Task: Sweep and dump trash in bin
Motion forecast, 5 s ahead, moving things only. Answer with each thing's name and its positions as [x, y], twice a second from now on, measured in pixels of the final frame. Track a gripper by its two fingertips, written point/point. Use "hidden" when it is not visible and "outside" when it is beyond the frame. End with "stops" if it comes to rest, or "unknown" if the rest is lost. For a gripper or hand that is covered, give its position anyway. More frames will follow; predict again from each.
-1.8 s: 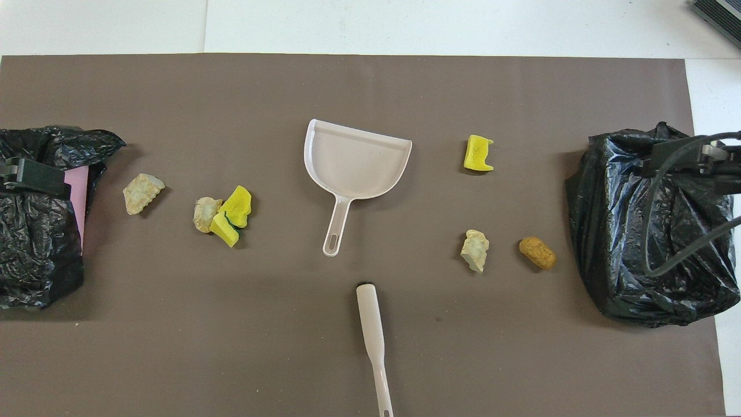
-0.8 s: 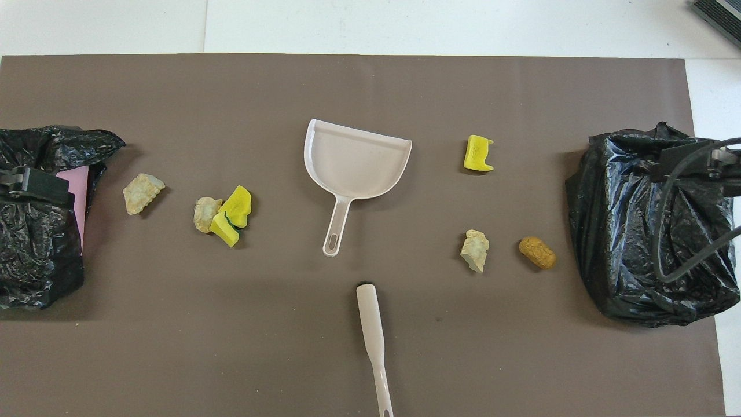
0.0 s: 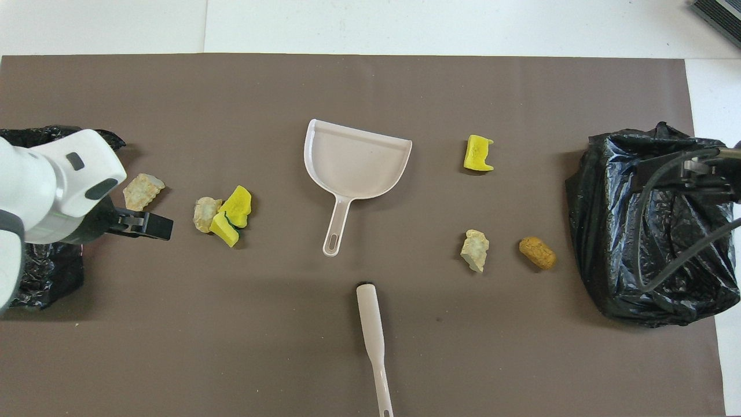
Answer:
beige hand brush: [374, 350] [374, 350] [374, 350] [374, 350] [374, 350] [377, 351] [382, 352] hidden [276, 346] [228, 322] [175, 275]
robot's left gripper: [211, 249]/[159, 242] [305, 294]/[255, 287] [378, 347]/[329, 343] [408, 367]/[362, 368] [409, 374]/[369, 377] [392, 375]/[380, 376] [369, 367]/[357, 369] [327, 377]/[315, 379] [285, 365]/[272, 367] [239, 341]/[226, 342] [183, 294]/[169, 295]
robot's right gripper: [704, 201]/[636, 190] [710, 202]/[642, 191] [722, 202]/[654, 190] [693, 196]/[626, 186] [547, 174]/[492, 163] [421, 188]/[374, 176] [370, 216]/[327, 204] [360, 226]/[319, 217] [354, 228]/[333, 223] [341, 216]/[338, 215] [354, 224]/[336, 221]

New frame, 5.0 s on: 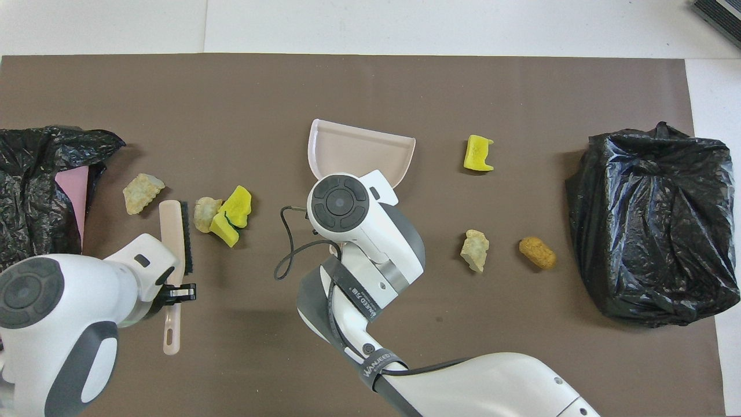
beige dustpan: [359, 170] [359, 170] [358, 172] [360, 174] [360, 176] [344, 174] [353, 173] [359, 189] [365, 220] [368, 220] [372, 218]
beige hand brush: [174, 275] [162, 263] [141, 235] [139, 218] [177, 229] [197, 240] [201, 243] [209, 245] [236, 252] [255, 252] [270, 248]
pale ridged bread chunk: [142, 193] [142, 193] [148, 189] [164, 189] [201, 199] [218, 207] [221, 209] [228, 210] [252, 216] [278, 218] [318, 222]
small crusty bread chunk: [207, 214] [207, 214] [207, 214] [208, 215] [215, 219] [232, 228] [236, 229] [243, 230] [269, 234] [295, 235] [336, 233]
yellow sponge piece: [237, 206] [237, 206] [237, 206] [237, 206] [243, 208] [261, 212] [265, 212] [272, 213] [294, 214] [317, 215] [352, 211]
yellow and green sponge piece: [225, 229] [225, 229] [225, 229] [225, 230] [232, 233] [250, 241] [255, 242] [263, 243] [289, 246] [311, 248] [344, 252]
robot's left gripper: [182, 293]/[168, 294] [121, 248]/[107, 249] [115, 234]/[102, 234] [146, 237]/[134, 235] [185, 250]/[173, 249] [207, 259]/[195, 260] [211, 261]/[199, 262] [218, 263]/[206, 264] [253, 269]/[241, 272] [315, 277]/[304, 279] [342, 281]/[330, 283]
robot's right gripper: [354, 225]/[336, 221] [361, 231]/[334, 226] [358, 229]/[337, 224] [359, 232]/[343, 228] [361, 231]/[346, 230] [374, 226]/[360, 232] [420, 205]/[411, 218] [427, 216]/[424, 231] [429, 220]/[427, 235] stops

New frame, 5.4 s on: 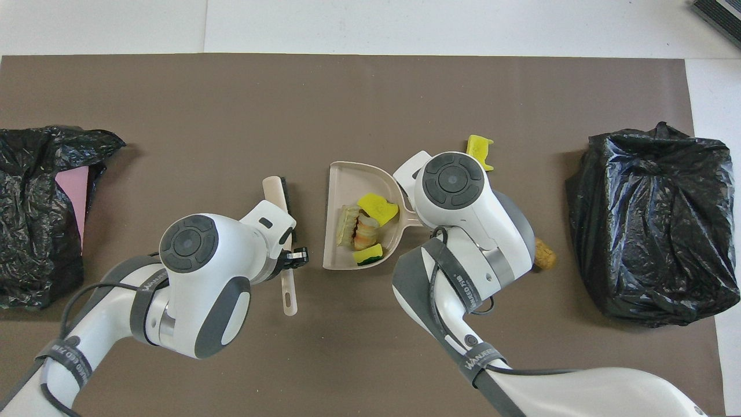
beige dustpan: [375, 215] [416, 191] [522, 180] [639, 197] [684, 210] [705, 221] [734, 228] [736, 226] [738, 223] [739, 215] [734, 193]
beige hand brush: [281, 244] [272, 256] [313, 305] [330, 338] [330, 340] stops
pale ridged bread chunk: [347, 226] [389, 202] [485, 190] [600, 208] [642, 220] [662, 229] [681, 231] [640, 220] stops
small crusty bread chunk: [366, 232] [409, 209] [508, 200] [626, 219] [668, 229] [689, 238] [703, 247] [657, 251] [650, 251] stops
yellow sponge piece: [377, 209] [421, 183] [522, 171] [634, 186] [679, 198] [700, 207] [718, 214] [680, 216] [675, 223] stops
yellow and green sponge piece: [368, 255] [412, 233] [513, 226] [629, 243] [675, 254] [697, 265] [721, 275] [711, 276] [680, 283] stops
robot's left gripper: [296, 262]/[284, 264] [283, 274]/[271, 276] [324, 322]/[312, 324] [341, 361]/[329, 363] [341, 360]/[329, 362] [342, 336]/[305, 346] [320, 276]/[277, 290] [281, 213]/[237, 225] [209, 196]/[161, 197] [162, 184]/[108, 184] [119, 189]/[59, 186]
robot's right gripper: [438, 213]/[437, 228] [488, 186]/[487, 202] [601, 175]/[601, 193] [726, 189]/[727, 208] outside outside outside outside outside outside outside

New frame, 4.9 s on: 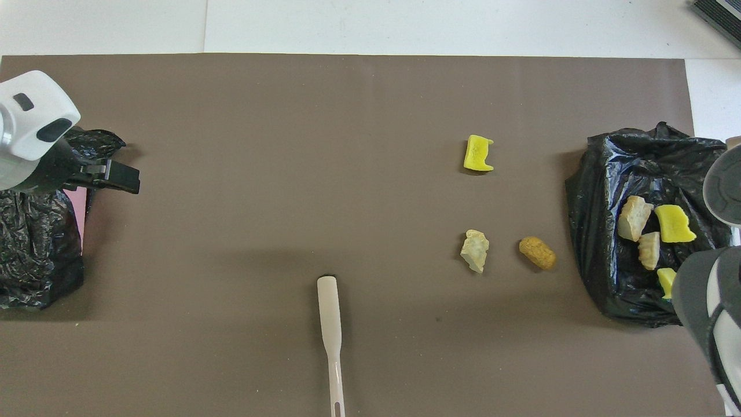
beige dustpan: [739, 197] [722, 182] [638, 162] [487, 137] [432, 136] [390, 150] [342, 155] [334, 157] [336, 152] stops
robot's left gripper: [131, 186]/[72, 184] [113, 192]/[52, 188] [115, 196]/[54, 192] [114, 196]/[53, 192] [114, 196]/[53, 192] [114, 196]/[53, 192] [114, 196]/[53, 192] [114, 196]/[53, 192] [110, 197]/[48, 193] [115, 196]/[53, 191] [157, 176]/[101, 170]
robot's right gripper: outside outside [664, 174]/[652, 193] [530, 180]/[513, 191] [443, 192]/[425, 195] [371, 202]/[355, 202] [339, 207]/[323, 206] [337, 206]/[322, 205] [342, 201]/[324, 200] [353, 205]/[308, 203] [374, 289]/[320, 293]

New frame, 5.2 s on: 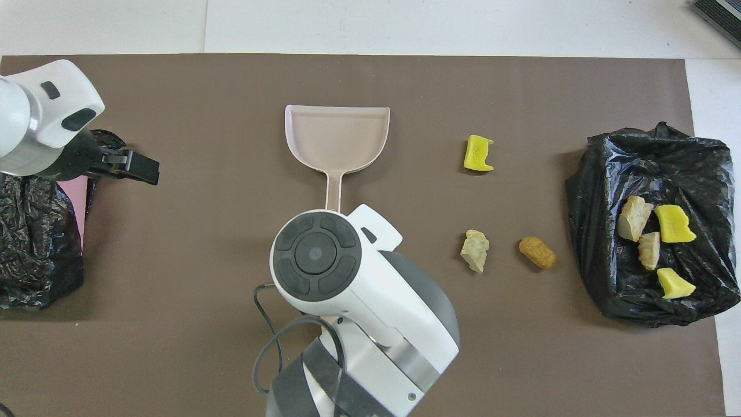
beige dustpan: [337, 152] [337, 152] [337, 152] [337, 152] [337, 152] [334, 145] [291, 134] [241, 122] [212, 133] [212, 157] [244, 185]
beige hand brush: hidden [332, 344] [332, 344] [332, 344] [332, 344] [332, 344] [331, 344] [329, 344] [364, 302] [477, 275] [543, 275]
robot's left gripper: [178, 171]/[124, 165] [262, 165]/[213, 161] [316, 171]/[271, 168] [352, 187]/[310, 186] [343, 194]/[327, 193] [332, 182]/[317, 182] [270, 170]/[254, 168] [201, 178]/[187, 171] [156, 185]/[144, 175] [153, 192]/[148, 179] [176, 202]/[175, 187]
robot's right gripper: [377, 307]/[321, 312] [376, 351]/[324, 357] [371, 384]/[322, 392] [360, 380]/[315, 389] [360, 377]/[317, 386] [345, 380]/[331, 382] [344, 379]/[332, 382] [343, 374]/[330, 376] [389, 328]/[376, 327] [488, 309]/[474, 306] [556, 311]/[542, 307]

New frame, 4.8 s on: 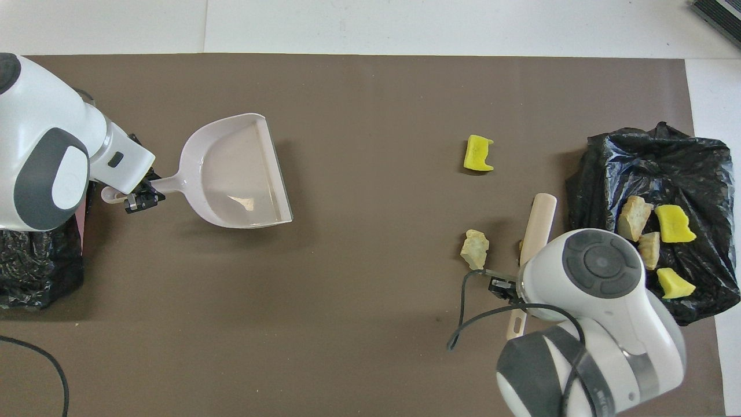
beige dustpan: [222, 174] [275, 201] [322, 222] [341, 239] [343, 241] [342, 242] [340, 237] [338, 233] [338, 236] [340, 242] [342, 246]
beige hand brush: [530, 265] [560, 288] [561, 296] [543, 286] [510, 283] [421, 286] [408, 264] [455, 239] [496, 217] [531, 187] [545, 171]
pale bread chunk: [475, 250] [475, 250] [475, 250] [475, 250] [456, 251] [387, 256] [364, 250] [361, 243] [362, 245] [364, 250] [366, 253]
brown nugget: hidden [537, 253] [536, 253] [510, 243] [483, 236] [411, 223] [399, 216] stops
robot's left gripper: [160, 198]/[158, 184] [215, 210]/[215, 195] [270, 240]/[268, 225] [292, 262]/[288, 247] [291, 264]/[288, 250] [295, 265]/[292, 251] [292, 254]/[290, 240] [285, 249]/[283, 235] [288, 265]/[284, 252] [295, 277]/[289, 264] [295, 278]/[289, 264]
robot's right gripper: [537, 304]/[522, 300] [561, 327]/[547, 323] [568, 335]/[554, 333] [540, 317]/[526, 317] [480, 310]/[467, 309] [411, 314]/[399, 312] [409, 305]/[395, 304] [463, 261]/[450, 262] [527, 239]/[513, 242] [565, 205]/[553, 210] [544, 199]/[533, 205]

